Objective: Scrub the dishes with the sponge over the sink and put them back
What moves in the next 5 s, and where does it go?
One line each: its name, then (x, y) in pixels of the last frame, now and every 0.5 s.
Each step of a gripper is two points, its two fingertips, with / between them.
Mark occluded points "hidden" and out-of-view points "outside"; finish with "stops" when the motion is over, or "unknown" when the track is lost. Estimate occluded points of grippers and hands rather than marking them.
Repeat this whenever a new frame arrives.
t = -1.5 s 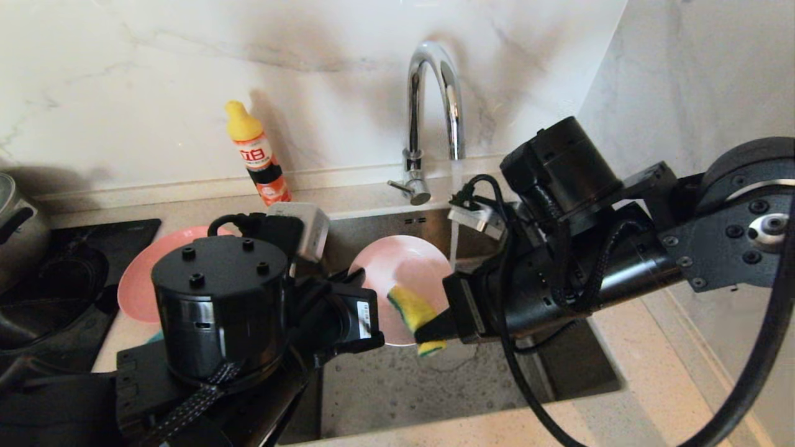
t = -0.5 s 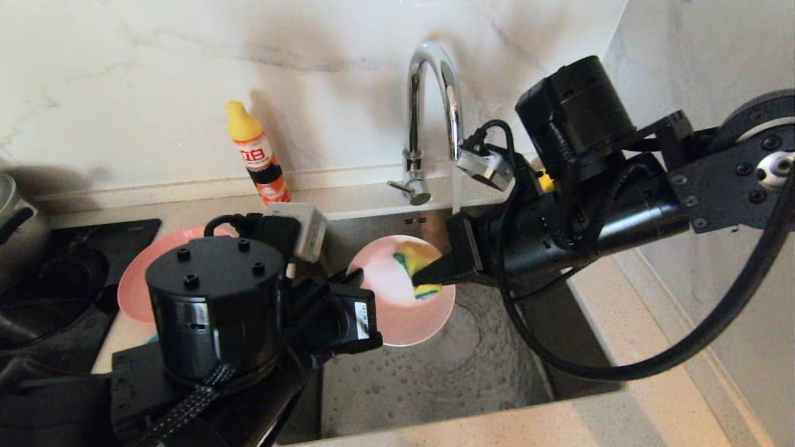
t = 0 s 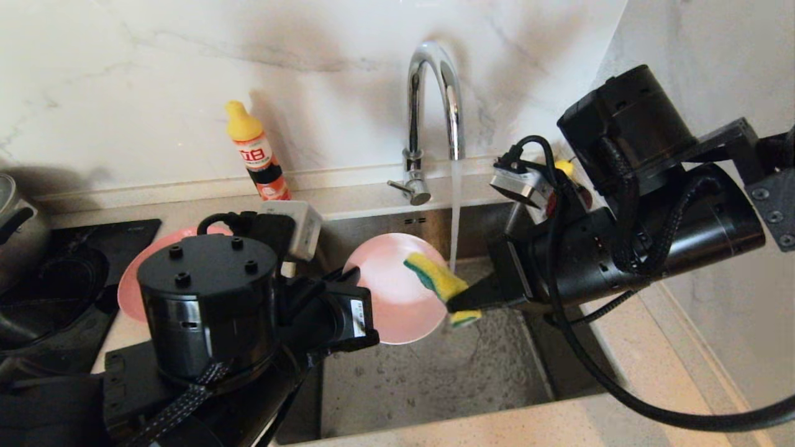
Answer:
pink bowl: (396, 287) (396, 288) (395, 289) (394, 288) (391, 282) (402, 274) (429, 269) (444, 263) (448, 266) (425, 262) (388, 250)
yellow and green sponge: (442, 289) (434, 293) (426, 296) (441, 276) (502, 270) (577, 288) (629, 311) (642, 309) (644, 309) (640, 313) (636, 319)
robot's left gripper: (351, 271)/(352, 271) (351, 269)/(352, 269) (350, 272)/(351, 272) (349, 273)/(350, 273) (344, 267)/(345, 267) (362, 262)/(363, 262) (394, 267)/(394, 267) (412, 264)/(412, 263) (415, 269)/(416, 269) (389, 276)/(390, 276) (347, 257)/(347, 257)
robot's right gripper: (454, 306)/(455, 306) (428, 344)/(430, 344) (398, 344)/(399, 344) (450, 283)/(451, 283) (507, 272)/(508, 273) (587, 296)/(588, 297) (641, 321)/(642, 321) (652, 321)/(653, 321) (648, 320)/(649, 321) (645, 324)/(646, 325) (638, 328)/(639, 329)

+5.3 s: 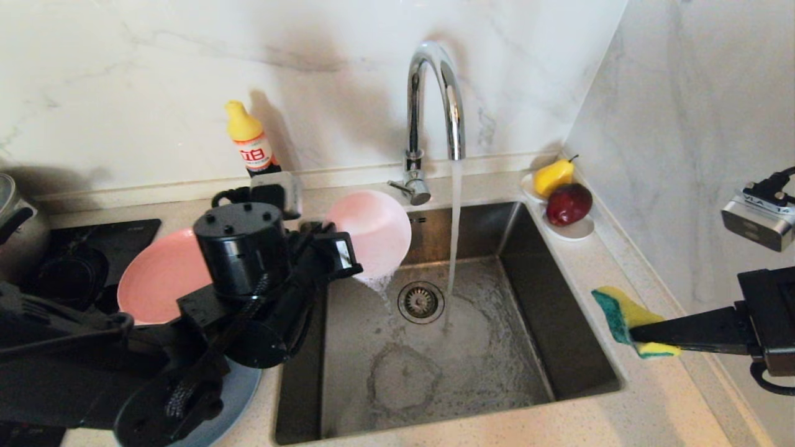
pink bowl: (366, 235) (328, 166) (297, 132) (290, 137) (293, 172) (239, 201) (121, 211) (37, 229) (34, 253) (47, 260) (54, 263)
yellow and green sponge: (634, 322) (627, 319) (625, 319) (625, 321) (627, 320) (625, 319) (617, 322) (610, 327) (607, 335) (604, 340) (604, 343)
robot's left gripper: (327, 226)/(328, 226) (289, 168)/(290, 168) (249, 131)/(250, 131) (244, 139)/(245, 139) (267, 188)/(268, 188) (197, 213)/(197, 213) (69, 237)/(70, 237) outside outside (21, 291)/(21, 290) (35, 297)/(35, 296)
robot's right gripper: (637, 334)/(637, 334) (633, 336)/(634, 337) (628, 331)/(628, 332) (629, 332)/(630, 333) (629, 330)/(630, 331) (630, 333)/(631, 334) (620, 336)/(620, 337) (613, 338)/(614, 339) (610, 347)/(611, 348) (610, 355)/(610, 355) (608, 356)/(609, 356)

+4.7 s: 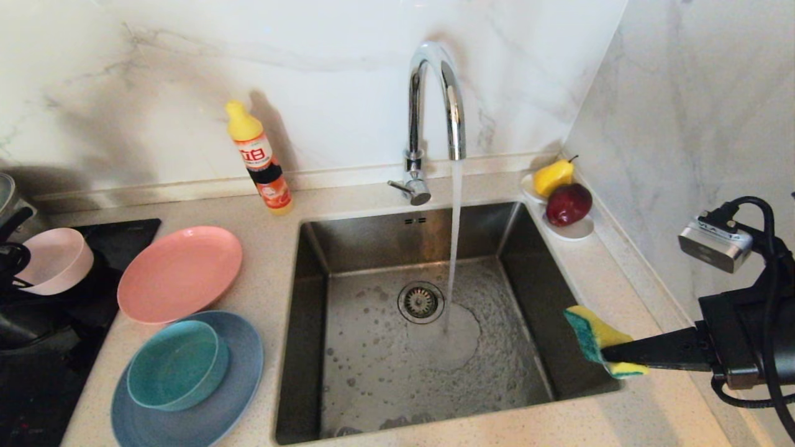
pink bowl: (51, 261) (56, 264) (62, 267) stops
yellow and green sponge: (604, 341) (604, 344) (605, 346) (605, 348) (606, 352) (607, 356) (605, 359) (606, 359) (612, 356) stops
teal bowl: (178, 365) (178, 365) (178, 365) (178, 365) (178, 365) (178, 365) (178, 365) (172, 363) (161, 359) (158, 351) (163, 344)
robot's left gripper: (24, 293)/(25, 292) (36, 298)/(37, 297) (24, 297)/(42, 265) (20, 273)/(28, 264) (48, 387)/(49, 386) outside/(96, 420) outside/(137, 423) outside/(154, 406) (113, 437)/(178, 387) (91, 432)/(164, 382) (105, 418)/(171, 368)
robot's right gripper: (608, 353)/(609, 354) (607, 357)/(607, 358) (606, 355)/(606, 355) (610, 362)/(611, 362) (612, 371)/(613, 371) (612, 372)/(613, 372) (608, 372)/(609, 373) (609, 371)/(609, 372) stops

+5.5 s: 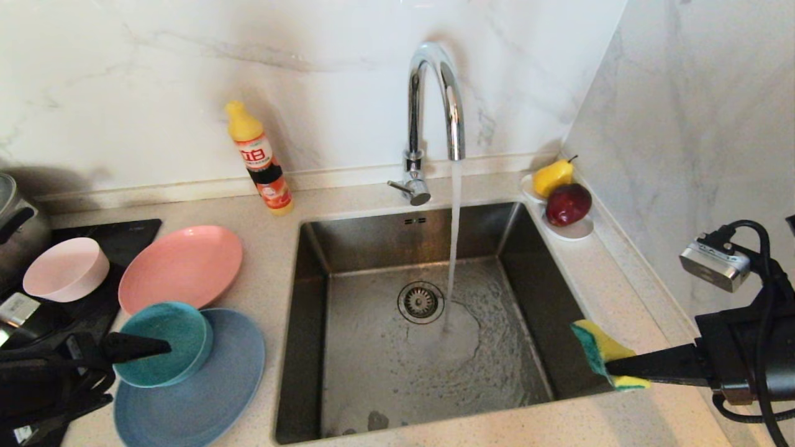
blue plate: (190, 380) (190, 380) (190, 380) (190, 380) (183, 380) (170, 379) stops
robot's left gripper: (107, 400)/(165, 346) (61, 382)/(135, 331) (86, 350)/(154, 311) (101, 346)/(168, 316) (85, 357)/(157, 333) (67, 364)/(142, 340) (67, 373)/(143, 346) (77, 389)/(152, 362) (99, 370)/(168, 336) (128, 382)/(194, 349) (124, 380)/(191, 348)

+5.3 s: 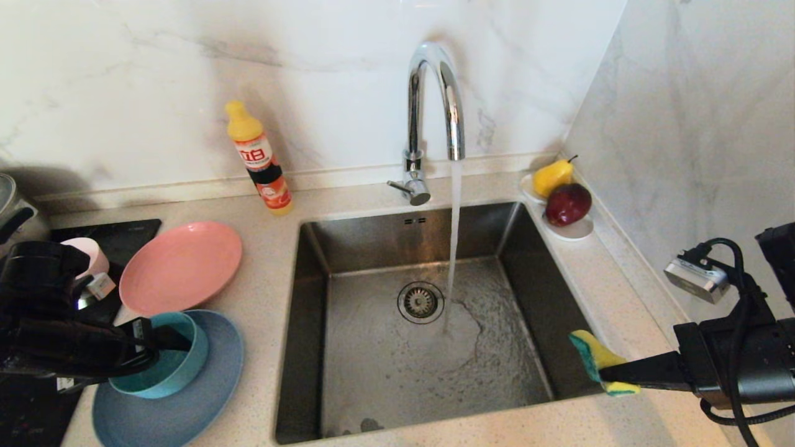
teal bowl: (158, 354) (137, 357) (138, 356) (145, 352) (143, 348) (157, 329) (171, 310) (227, 300) (354, 300) (414, 292) (437, 285)
blue plate: (169, 381) (142, 386) stops
robot's left gripper: (117, 376)/(186, 346) (96, 373)/(168, 345) (97, 378)/(164, 350) (124, 364)/(134, 360) (115, 363)/(117, 362) (100, 344)/(103, 343) (96, 308)/(99, 307) (209, 308)/(211, 307) (327, 306)/(329, 305) (386, 295)/(388, 295) (408, 287)/(410, 286)

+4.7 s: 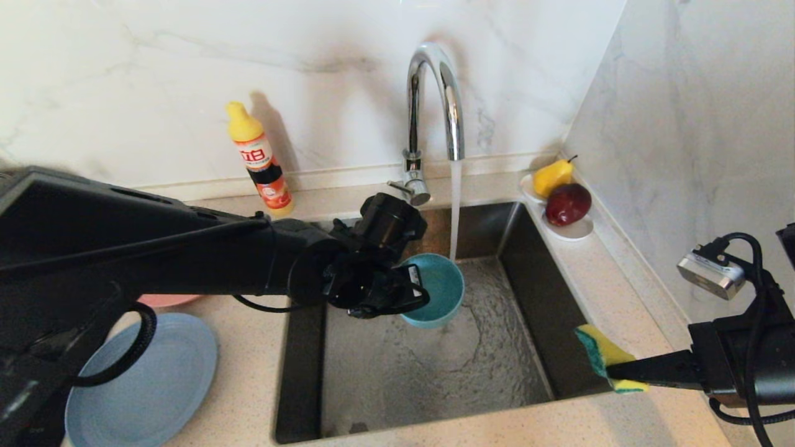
yellow and green sponge: (610, 359) (611, 360) (609, 360) (608, 360) (603, 361) (600, 360) (600, 358) (600, 359) (601, 360) (587, 364) (544, 366)
teal bowl: (427, 291) (442, 282) (449, 279) (446, 284) (403, 267) (383, 207) (367, 156) (340, 106) (346, 149) (355, 232) (373, 315)
robot's left gripper: (395, 294)/(397, 294) (412, 287)/(414, 286) (420, 283)/(422, 283) (418, 292)/(419, 292) (370, 270)/(372, 269) (351, 202)/(353, 201) (333, 150)/(336, 150) (302, 103)/(304, 102) (294, 106)/(296, 105) (334, 241)/(335, 241) (346, 300)/(348, 300)
robot's right gripper: (613, 371)/(614, 372) (614, 373)/(614, 373) (613, 373)/(613, 374) (612, 371)/(613, 372) (607, 372)/(608, 373) (603, 373)/(604, 373) (604, 371)/(604, 371) (604, 371)/(604, 372) (604, 373)/(604, 373) (598, 383)/(599, 383) (550, 380)/(550, 380)

